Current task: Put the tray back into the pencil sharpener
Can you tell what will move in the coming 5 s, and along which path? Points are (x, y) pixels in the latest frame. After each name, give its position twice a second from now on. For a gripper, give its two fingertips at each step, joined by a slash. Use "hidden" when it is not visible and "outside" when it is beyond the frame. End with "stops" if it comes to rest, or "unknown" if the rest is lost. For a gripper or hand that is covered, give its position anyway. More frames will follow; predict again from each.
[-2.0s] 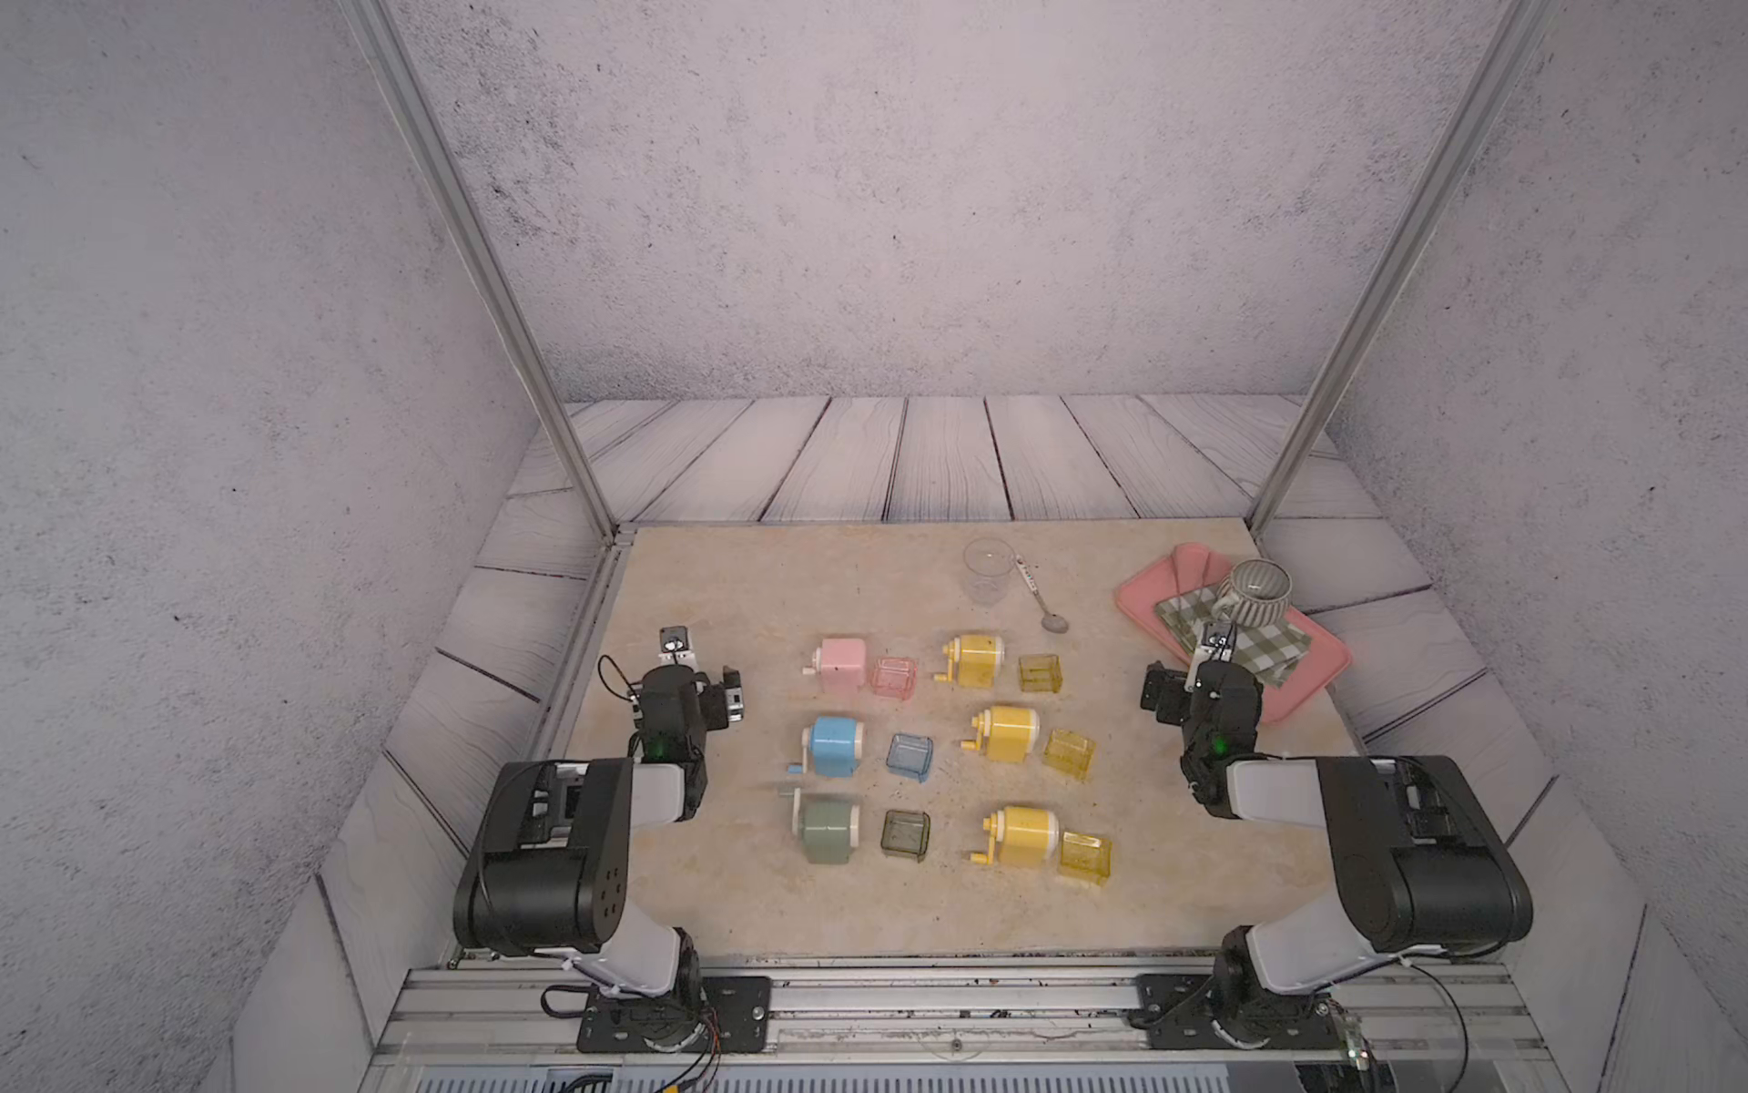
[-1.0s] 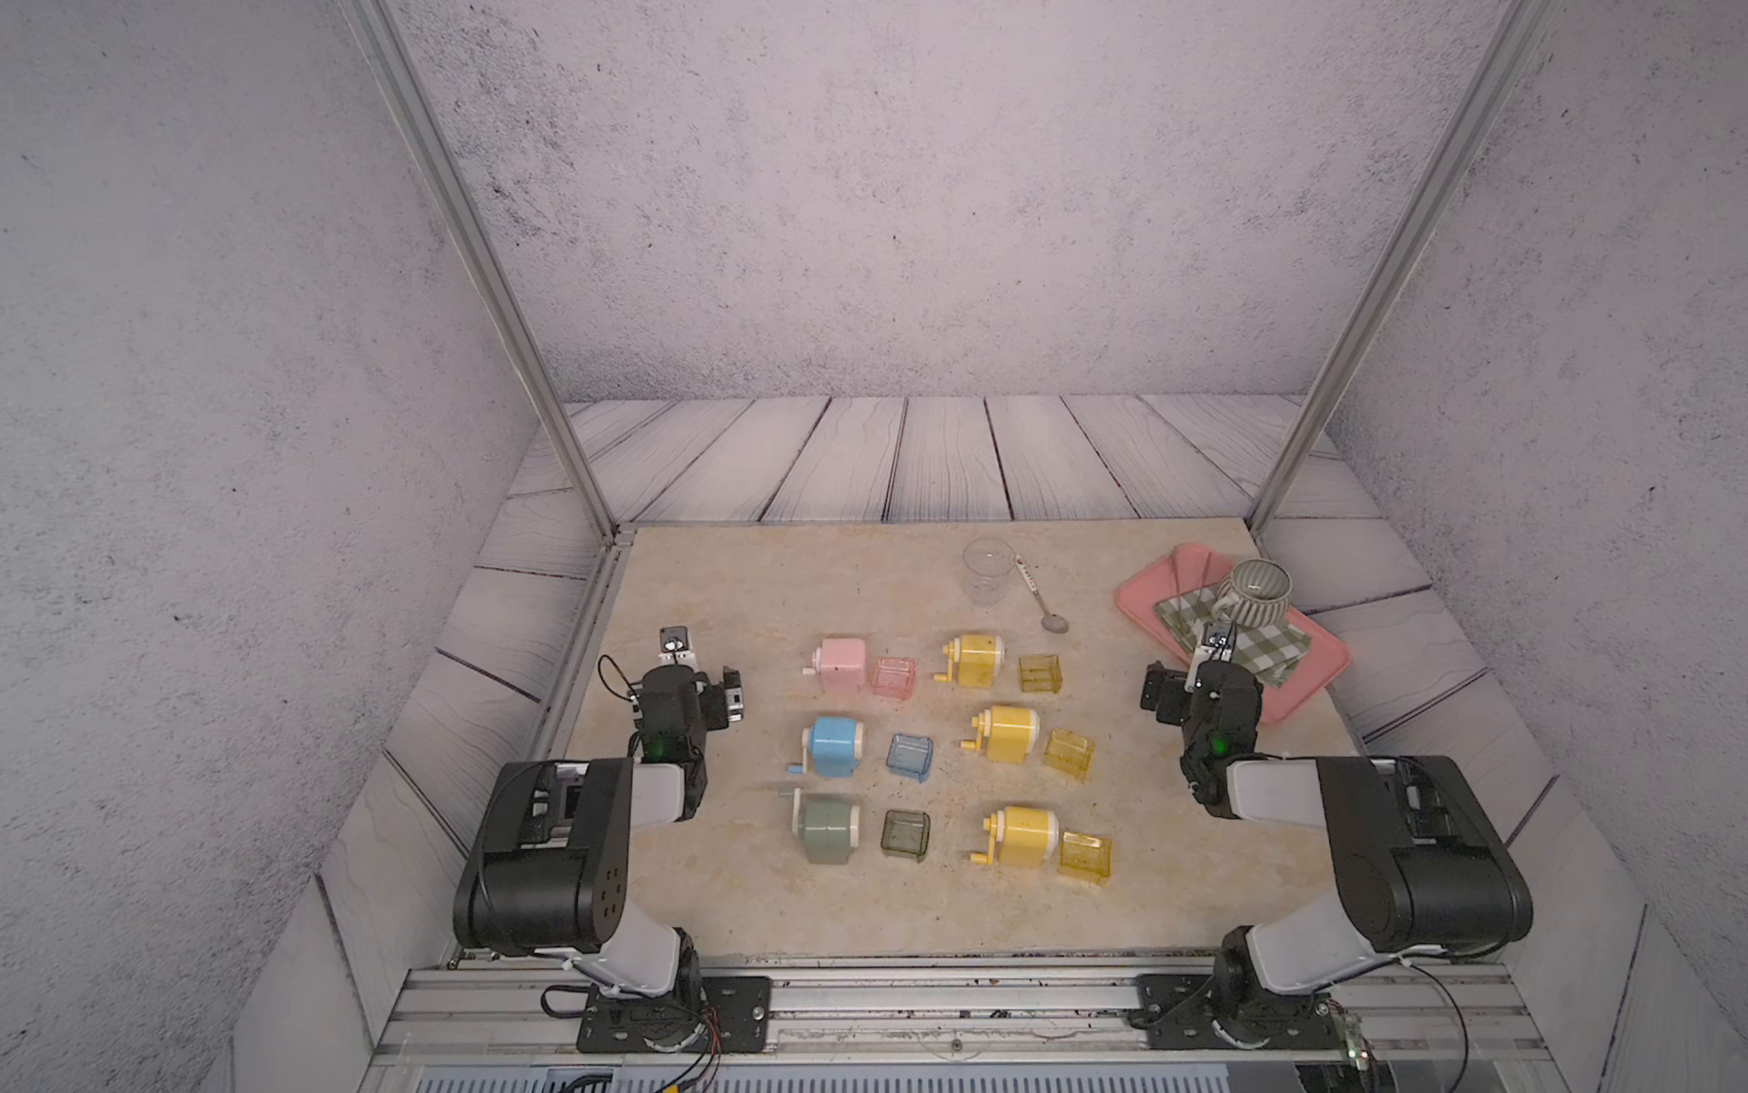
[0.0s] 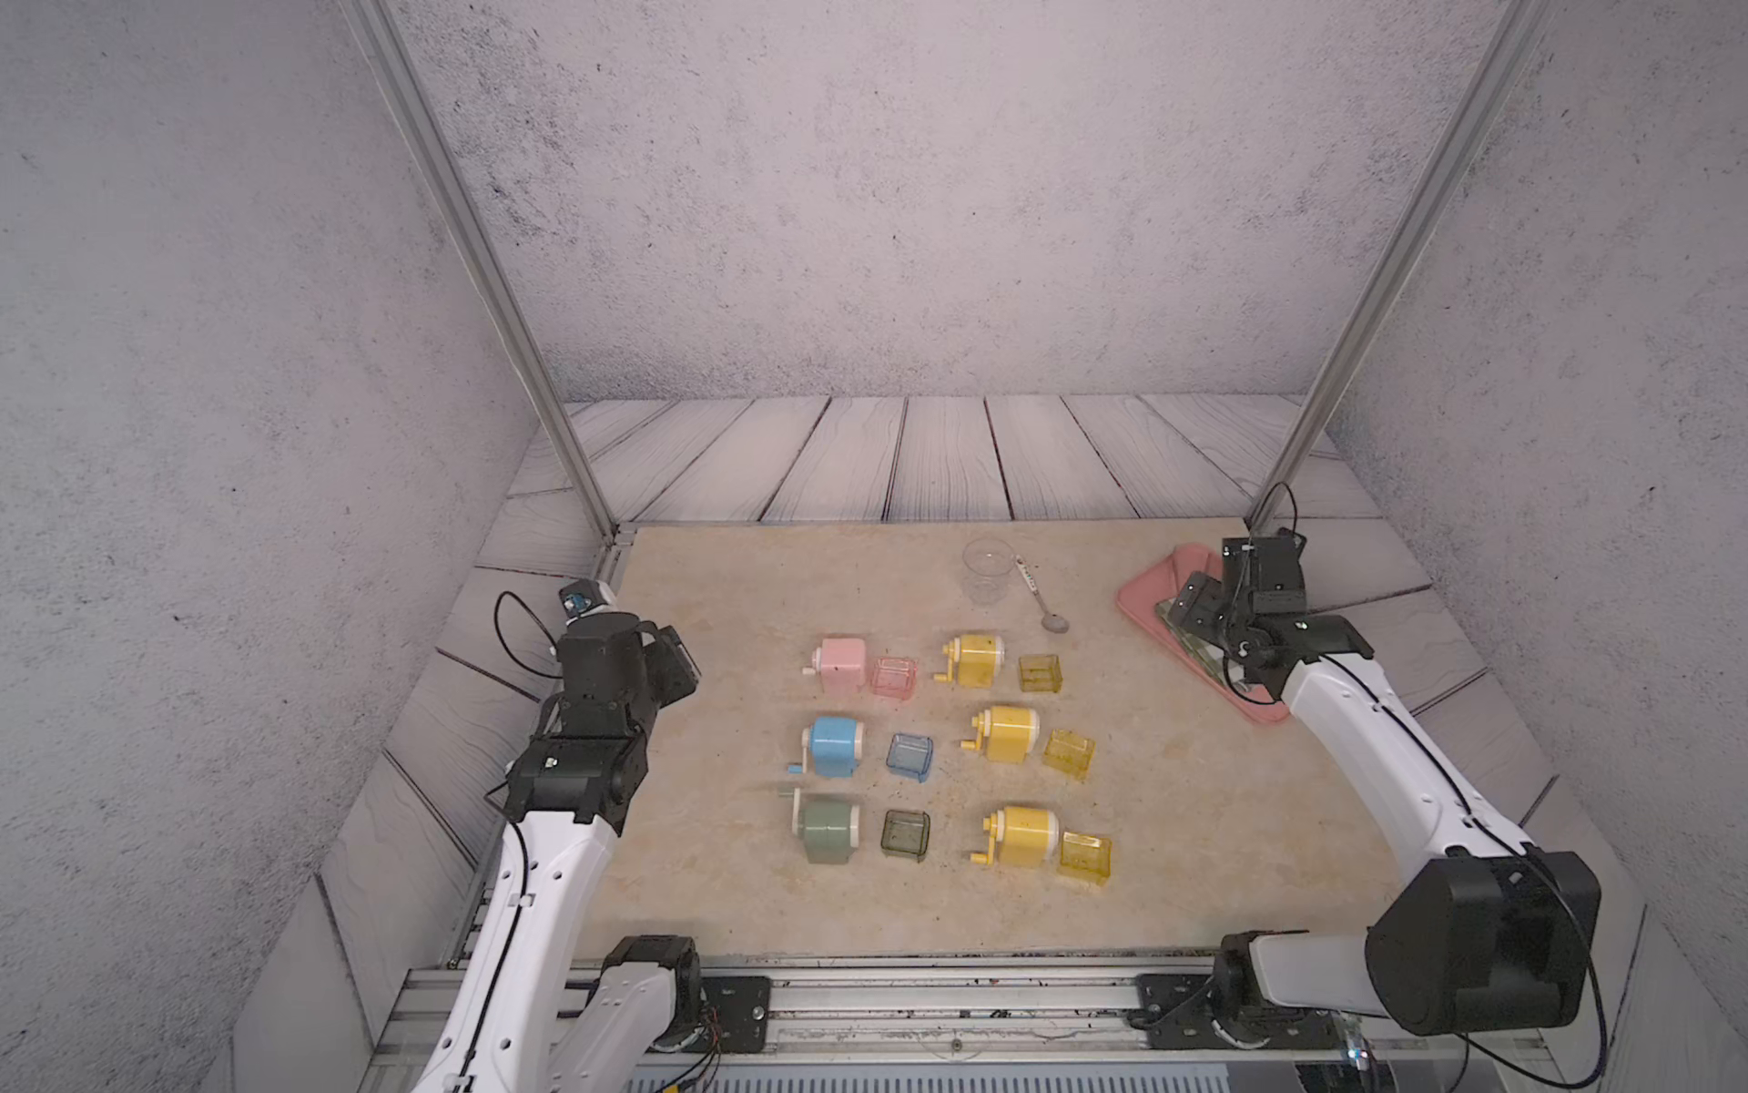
robot's left gripper: (628, 660)/(675, 637) (679, 723)/(725, 703) (683, 733)/(733, 711) (690, 738)/(734, 714) (731, 699)/(780, 680) (769, 670)/(810, 653) (787, 660)/(821, 646) (800, 662)/(830, 648) stops
robot's right gripper: (1190, 599)/(1257, 632) (1072, 658)/(1135, 681) (1023, 677)/(1083, 698) (959, 639)/(1016, 657) (925, 633)/(979, 646) (895, 661)/(938, 670) (886, 658)/(924, 666) (890, 665)/(923, 673) (885, 656)/(916, 664) (891, 655)/(918, 663) (897, 664)/(924, 672)

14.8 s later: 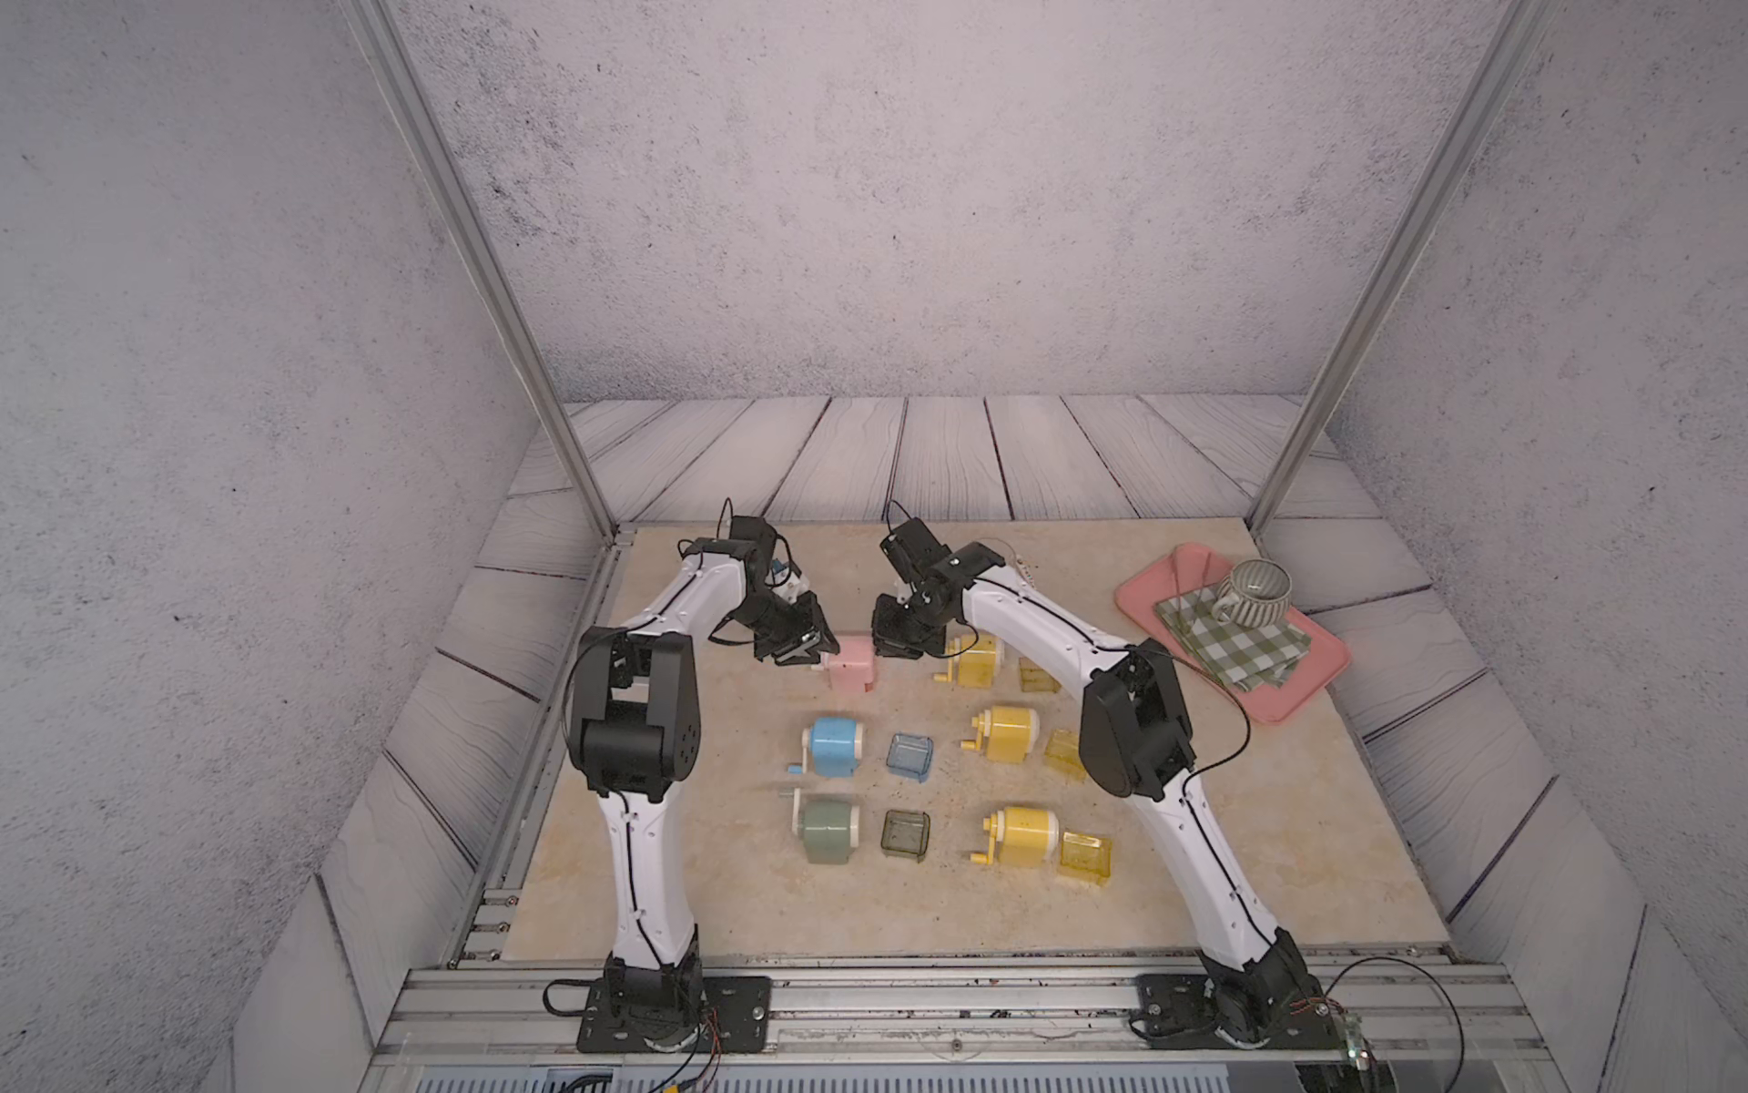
robot's left gripper: (822, 659)/(839, 650) (815, 657)/(841, 645) (784, 635)/(818, 621) (773, 726)/(807, 710) (776, 725)/(808, 710) (779, 726)/(809, 711) (779, 726)/(809, 711) (780, 726)/(809, 712) (780, 726)/(809, 712) (786, 720)/(821, 703) (797, 730)/(829, 713)
robot's right gripper: (875, 668)/(876, 668) (880, 627)/(889, 629) (917, 654)/(939, 658) (923, 744)/(949, 749) (919, 747)/(943, 751) (927, 756)/(945, 760) (930, 756)/(939, 758) (928, 757)/(934, 758) (934, 760)/(934, 760) (936, 738)/(937, 738) (931, 754)/(931, 754)

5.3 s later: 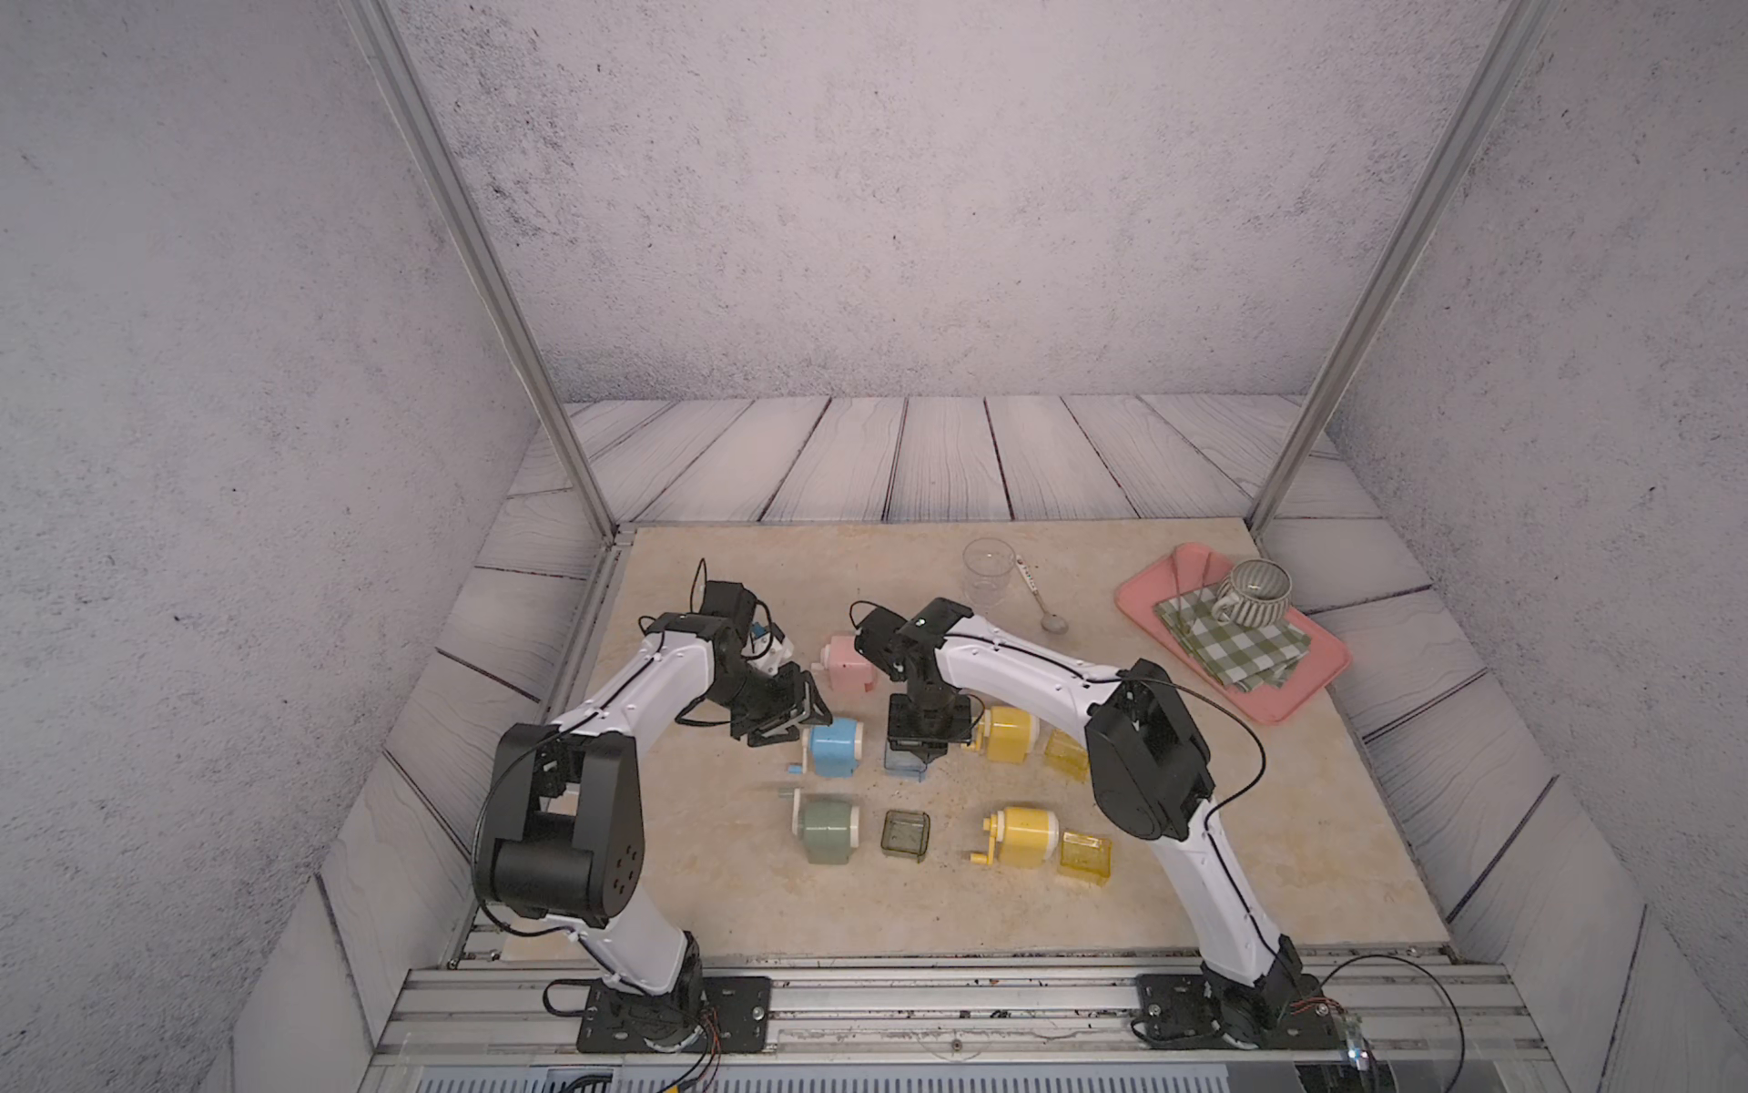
clear blue tray: (907, 757) (902, 760) (896, 760) (890, 762) (883, 762) (879, 761) (875, 759) (869, 756) stops
robot's right gripper: (928, 757)/(928, 757) (923, 759)/(924, 759) (915, 761)/(916, 761) (909, 762)/(909, 762) (903, 764)/(907, 764) (899, 760)/(901, 760) (894, 757)/(896, 757) (885, 755)/(885, 755) (878, 755)/(878, 755) (873, 756)/(875, 756) (875, 743)/(887, 743)

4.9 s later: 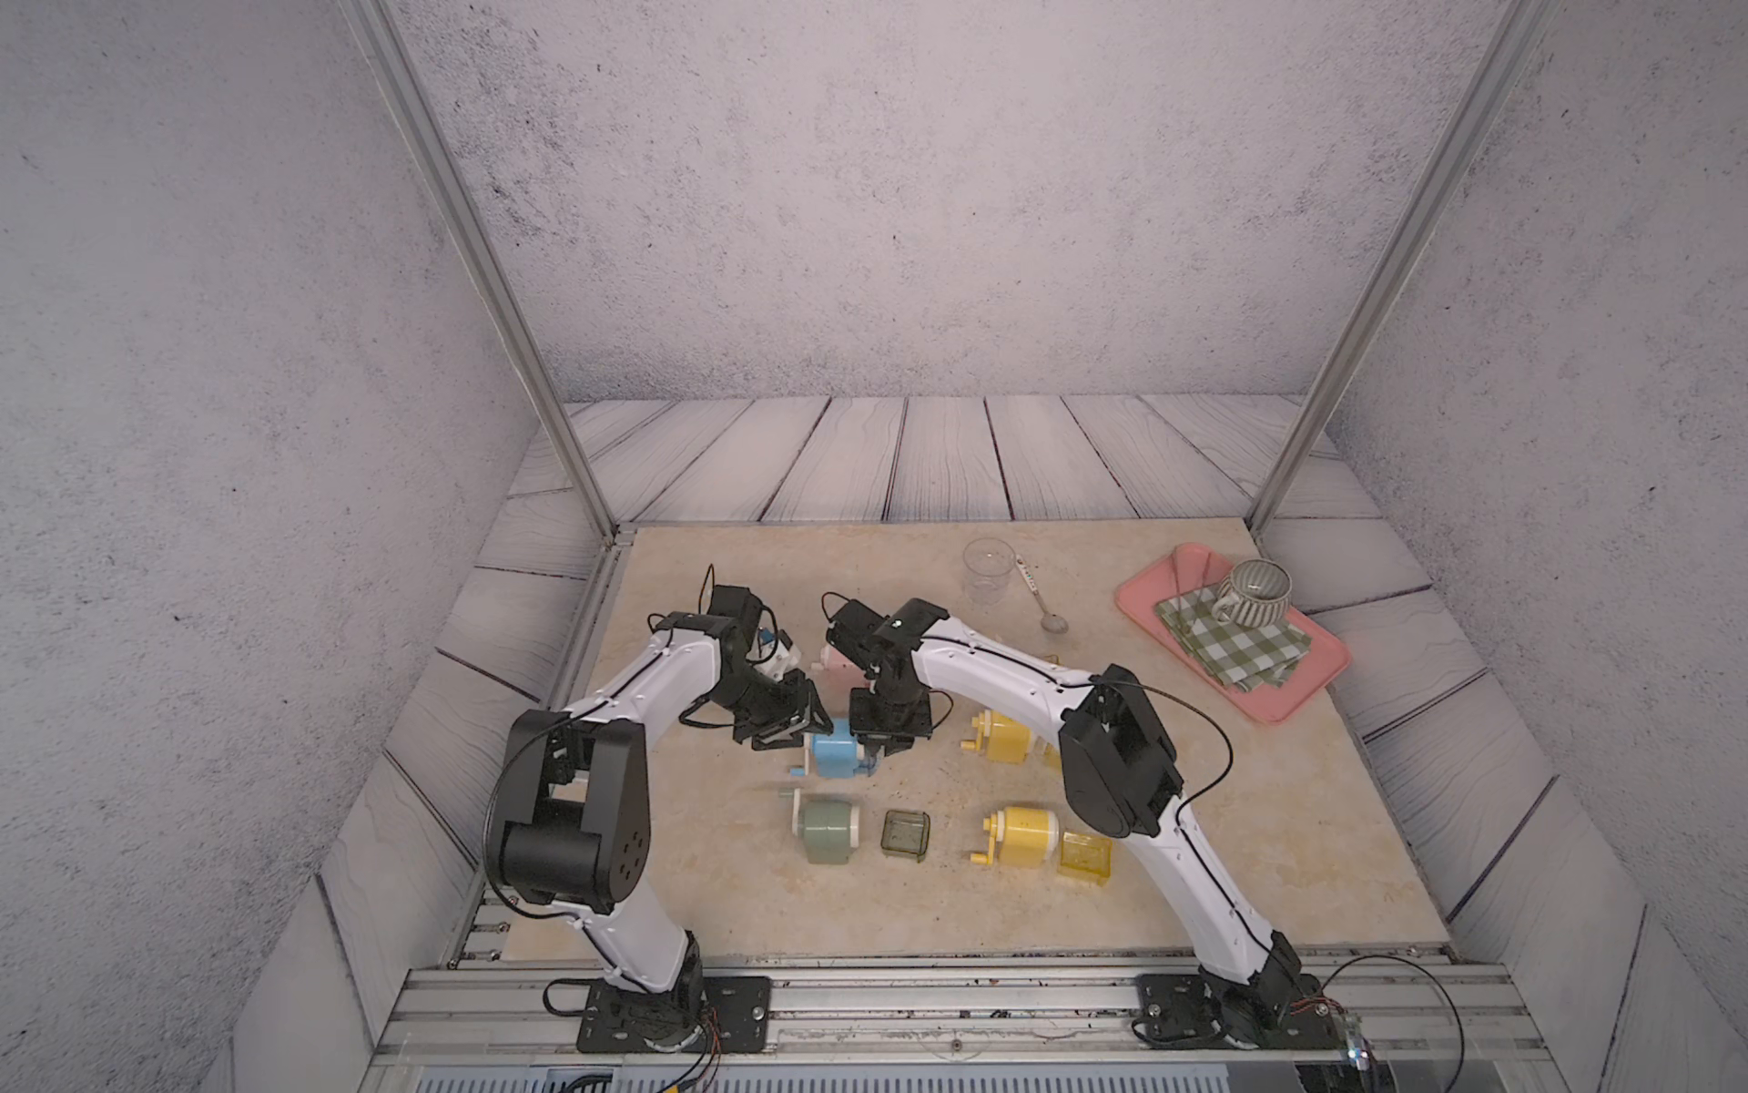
robot's left gripper: (804, 743)/(831, 731) (804, 743)/(831, 731) (804, 743)/(831, 731) (804, 743)/(831, 731) (805, 743)/(831, 731) (805, 743)/(831, 731) (794, 741)/(831, 726) (769, 712)/(809, 700) (741, 795)/(788, 778) (746, 845)/(791, 822) (766, 838)/(806, 815)
robot's right gripper: (870, 753)/(882, 753) (892, 731)/(892, 731) (875, 751)/(875, 751) (868, 761)/(868, 761) (865, 757)/(865, 757) (863, 756)/(863, 756) (879, 713)/(890, 715) (919, 733)/(941, 735) (920, 792)/(952, 791) (919, 809)/(953, 809) (912, 823)/(940, 824)

